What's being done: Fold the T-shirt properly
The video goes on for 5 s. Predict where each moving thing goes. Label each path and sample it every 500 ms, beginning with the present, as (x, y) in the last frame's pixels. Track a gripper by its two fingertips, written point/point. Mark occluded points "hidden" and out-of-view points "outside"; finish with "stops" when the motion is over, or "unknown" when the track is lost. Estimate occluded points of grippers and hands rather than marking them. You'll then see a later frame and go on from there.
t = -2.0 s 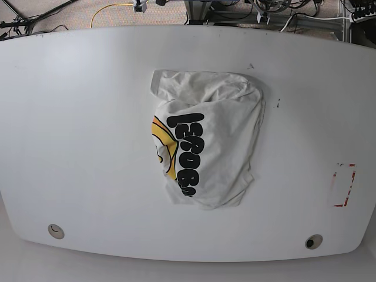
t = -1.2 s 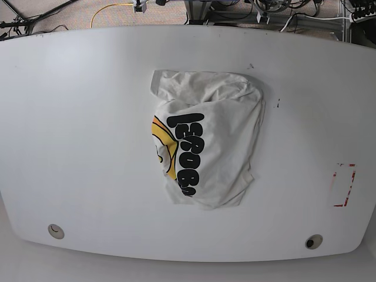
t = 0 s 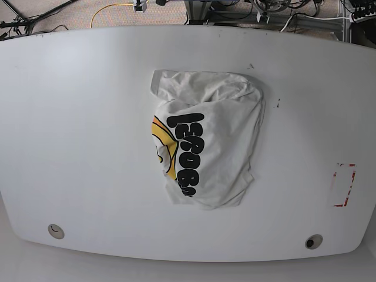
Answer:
robot's right gripper: outside outside outside outside outside outside outside outside outside (155, 6)/(152, 6) outside

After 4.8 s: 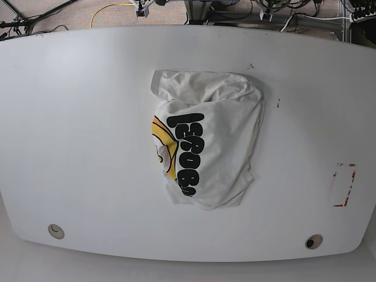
robot's left gripper: (266, 2)/(255, 0) (264, 6)/(252, 4) (275, 6)/(263, 4) (293, 1)/outside outside outside (323, 13)/(307, 9) (324, 36)/(308, 32) (322, 54)/(305, 51) (323, 58)/(300, 56) (323, 62)/(300, 59)
robot's right gripper: outside (149, 0)/(146, 0) (145, 1)/(142, 1) outside outside outside outside (130, 20)/(126, 20) (128, 55)/(124, 56) (152, 82)/(130, 86) (184, 105)/(161, 119)

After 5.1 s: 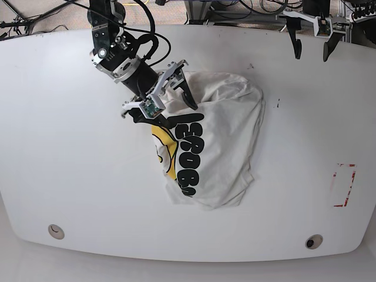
white printed T-shirt: (207, 136) (207, 136) (206, 137) (205, 138) (204, 139) (202, 141) (201, 143) (200, 146) (201, 148) stops
robot's left gripper: (324, 61)/(300, 59) (324, 61)/(300, 59) (324, 61)/(300, 59) (323, 59)/(300, 57) (323, 59)/(300, 56) (322, 57)/(299, 55) (319, 57)/(296, 55) (302, 59)/(279, 54) (298, 87)/(275, 84) (273, 121)/(250, 117) (267, 118)/(246, 115)
robot's right gripper: (191, 109)/(169, 124) (227, 118)/(209, 140) (256, 108)/(244, 131) (267, 99)/(260, 122) (259, 115)/(249, 136) (251, 121)/(239, 141) (243, 127)/(242, 129) (253, 143)/(252, 145) (243, 191)/(242, 193) (237, 200)/(235, 202) (233, 195)/(231, 197)

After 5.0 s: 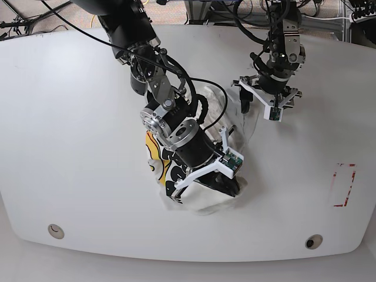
white printed T-shirt: (200, 149) (200, 149) (199, 150) (198, 150) (198, 152) (200, 156) (196, 165) (204, 181) (211, 202) (225, 224) (213, 233)
robot's left gripper: (267, 118)/(246, 115) (264, 117)/(244, 114) (262, 123)/(242, 120) (245, 119)/(243, 118) (247, 119)/(246, 119) (265, 130)/(264, 129) (304, 151)/(303, 151) (342, 187)/(341, 187) outside outside outside
robot's right gripper: (232, 195)/(230, 197) (231, 193)/(230, 195) (232, 193)/(230, 195) (231, 192)/(230, 194) (201, 202)/(199, 203) (137, 208)/(135, 209) (102, 231)/(99, 231) (82, 262)/(80, 263) outside outside outside

